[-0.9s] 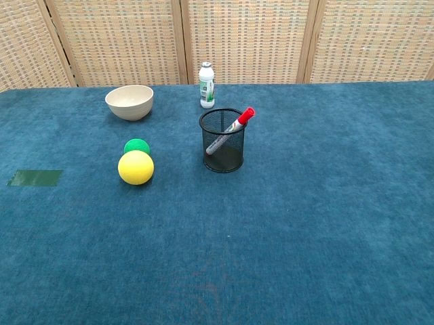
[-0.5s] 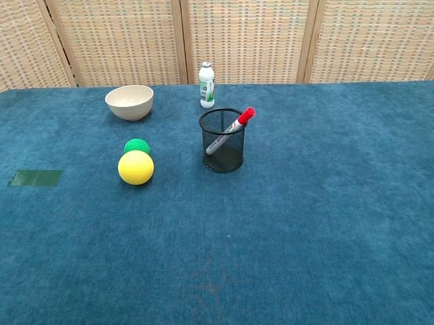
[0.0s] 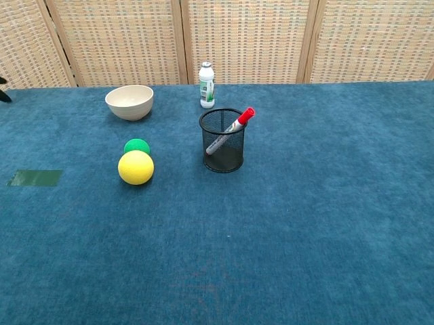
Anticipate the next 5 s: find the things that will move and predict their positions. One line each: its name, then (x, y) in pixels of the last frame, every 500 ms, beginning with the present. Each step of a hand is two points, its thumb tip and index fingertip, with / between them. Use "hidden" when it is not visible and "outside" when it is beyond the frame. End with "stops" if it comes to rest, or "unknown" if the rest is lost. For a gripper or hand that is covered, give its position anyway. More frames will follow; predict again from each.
robot hand: (0, 125)/(11, 102) (31, 160)/(58, 145) (43, 167)/(64, 160) (48, 173)/(68, 166) (46, 176)/(66, 169) (39, 178)/(58, 172) (30, 164)/(49, 159) (44, 167)/(56, 162) (51, 172)/(59, 166) (54, 175)/(60, 169) (56, 176)/(57, 172)

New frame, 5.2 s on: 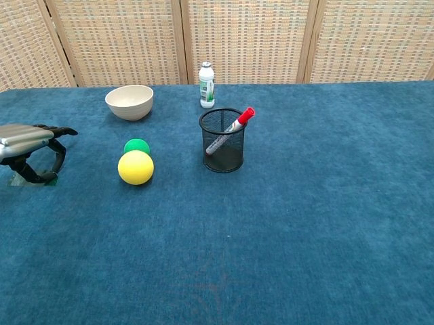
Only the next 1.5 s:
green tape strip: (34, 178) (31, 177) (5, 168) (0, 139)
robot hand: (56, 175)/(54, 173) (47, 171)/(47, 169) (0, 154)/(0, 152) outside

